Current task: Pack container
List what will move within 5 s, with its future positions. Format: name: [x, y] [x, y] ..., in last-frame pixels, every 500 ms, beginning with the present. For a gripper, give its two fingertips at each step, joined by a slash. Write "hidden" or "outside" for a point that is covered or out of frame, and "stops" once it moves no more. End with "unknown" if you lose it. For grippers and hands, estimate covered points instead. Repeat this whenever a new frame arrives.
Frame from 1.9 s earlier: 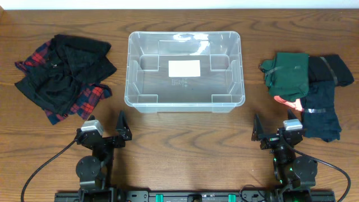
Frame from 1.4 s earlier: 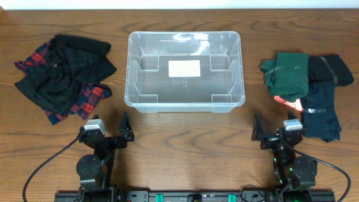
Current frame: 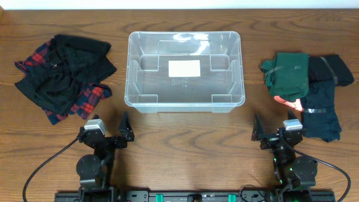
black garment: [65, 73] [65, 73] [65, 73] [65, 73] [65, 73] [65, 73] [64, 69] [67, 57] [79, 49] [124, 58] [169, 67]
robot's left gripper: [98, 115]/[125, 113] [108, 116]/[134, 117] [89, 84]/[121, 85] [75, 73]/[108, 77] [58, 81]/[89, 86] [59, 83]/[85, 89] [59, 80]/[71, 82] [65, 78]/[67, 78] [54, 36]/[56, 36] [130, 37]/[132, 37] [169, 59]/[171, 60]

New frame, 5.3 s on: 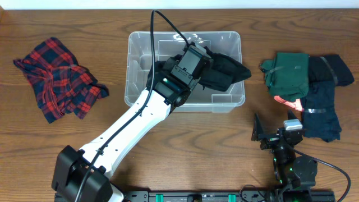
black garment: [196, 72] [191, 74] [182, 75] [185, 79] stops
red plaid shirt: [59, 80] [59, 80] [59, 80] [59, 80] [59, 80] [59, 80] [59, 80] [59, 80] [59, 80] [57, 81] [59, 70]
robot's left gripper: [179, 67]/[181, 68] [173, 62]/[175, 63] [167, 51]/[178, 61] [164, 48]/[178, 59] [88, 63]/[109, 65] [88, 74]/[110, 80] [83, 75]/[104, 81] [79, 86]/[99, 92] [80, 87]/[99, 91] [82, 88]/[83, 88] [74, 84]/[75, 85]

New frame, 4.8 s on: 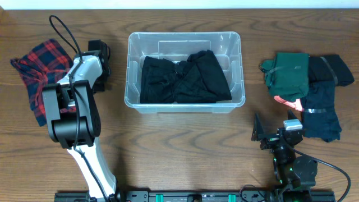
red plaid shirt: [55, 82] [65, 52] [89, 35] [131, 43] [174, 50] [196, 57] [187, 64] [181, 69] stops
robot's left gripper: [79, 92]/[80, 92] [63, 61]/[65, 61] [79, 30]/[80, 30] [154, 36]/[155, 37] [181, 49]/[182, 50] [178, 37]/[179, 38] [161, 29]/[167, 36] [170, 25]/[182, 41] [183, 46]/[183, 47] [177, 85]/[178, 85] [168, 90]/[168, 90]

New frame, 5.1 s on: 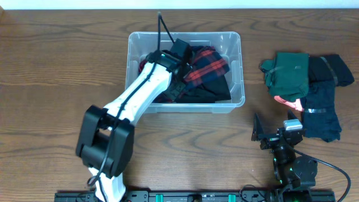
black garment: [185, 79] [181, 71] [181, 71] [181, 71] [180, 72] [180, 72] [180, 72] [180, 72] [180, 73] [179, 74] [179, 76]
red plaid shirt: [182, 71] [177, 62] [177, 63] [177, 64] [177, 65] [177, 65] [177, 65] [177, 65] [178, 66] [178, 68] [178, 70]
clear plastic bin: [185, 71] [180, 62] [180, 62] [180, 62] [180, 62] [180, 63] [180, 63] [180, 63] [179, 64] [179, 66] [178, 67]
robot's left gripper: [166, 89]/[166, 89] [158, 72]/[158, 73] [179, 56]/[179, 57] [203, 67]/[204, 67] [208, 88]/[208, 88] [210, 78]/[210, 78] [153, 55]/[154, 56] [123, 65]/[123, 65] [122, 79]/[122, 79] [123, 86]/[123, 86] [133, 96]/[133, 96]

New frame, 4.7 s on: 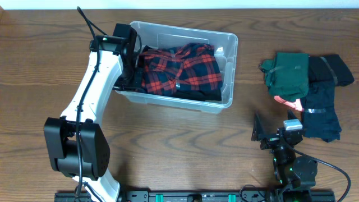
robot's left gripper: [129, 88]/[129, 89] [133, 98]/[134, 98] [130, 71]/[130, 71] [62, 51]/[94, 47] [14, 72]/[44, 56] stops
robot's right gripper: [257, 114]/[287, 111] [257, 114]/[287, 111] [257, 114]/[287, 111] [257, 114]/[287, 111] [257, 114]/[287, 111] [257, 114]/[287, 110] [275, 101]/[307, 103] [288, 54]/[316, 61] [299, 63]/[321, 74] [294, 72]/[306, 78] [295, 73]/[296, 73]

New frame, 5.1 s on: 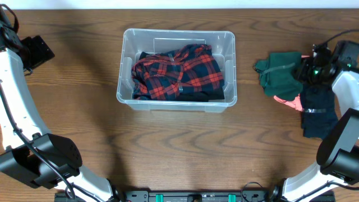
green folded garment: [280, 75] [277, 33] [196, 24] [161, 33] [148, 45] [149, 54] stops
robot's right gripper: [295, 71]/[295, 71] [285, 26]/[285, 26] [206, 17]/[207, 17] [161, 23]/[162, 23] [147, 37]/[151, 40] [140, 39]/[165, 43] [160, 43]/[160, 43] [161, 63]/[161, 63] [164, 60]/[164, 59] [197, 36]/[228, 31] [298, 54]/[324, 71]

